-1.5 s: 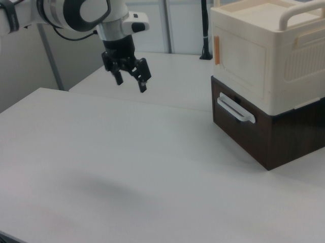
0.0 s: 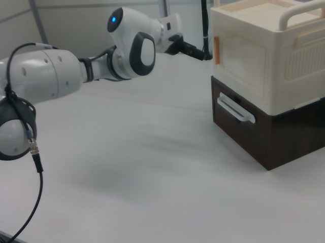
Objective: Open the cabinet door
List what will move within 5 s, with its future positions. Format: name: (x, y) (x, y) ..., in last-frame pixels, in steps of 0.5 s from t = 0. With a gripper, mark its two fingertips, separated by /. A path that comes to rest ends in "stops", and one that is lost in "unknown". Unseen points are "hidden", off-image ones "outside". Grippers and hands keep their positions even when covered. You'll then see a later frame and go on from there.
gripper: (207, 57)/(192, 49) (219, 63)/(204, 55) (219, 60)/(204, 53) (220, 54)/(206, 46) (220, 52)/(208, 46) (219, 50)/(214, 47) (216, 32)/(212, 30) (214, 35)/(209, 32) (218, 54)/(204, 46) (220, 59)/(206, 51) (223, 56)/(209, 50)

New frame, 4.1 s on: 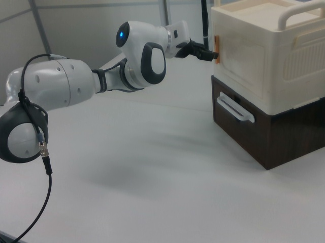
cream cabinet door with orange handle: (239, 62) (239, 62) (239, 62) (239, 62) (239, 62) (239, 61) (239, 61) (236, 61) (230, 60) (225, 62) (222, 65)
gripper: (217, 55)/(203, 47) (220, 57)/(206, 50) (224, 56)/(209, 50) (224, 52)/(211, 46) (225, 50)/(217, 47) (220, 48)/(217, 47) (220, 48)/(217, 47) (217, 48)/(214, 47) (206, 49)/(202, 47) (197, 53)/(194, 52) (196, 60)/(190, 57)

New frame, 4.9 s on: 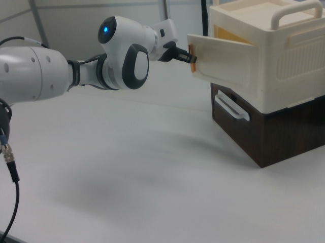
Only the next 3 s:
cream cabinet door with orange handle: (222, 65) (219, 68) (216, 71) (214, 74) (213, 76) stops
gripper: (196, 59)/(191, 57) (197, 68)/(186, 63) (187, 106)/(176, 100) (150, 115)/(136, 107) (127, 107)/(111, 101) (118, 102)/(100, 96) (129, 96)/(109, 88)

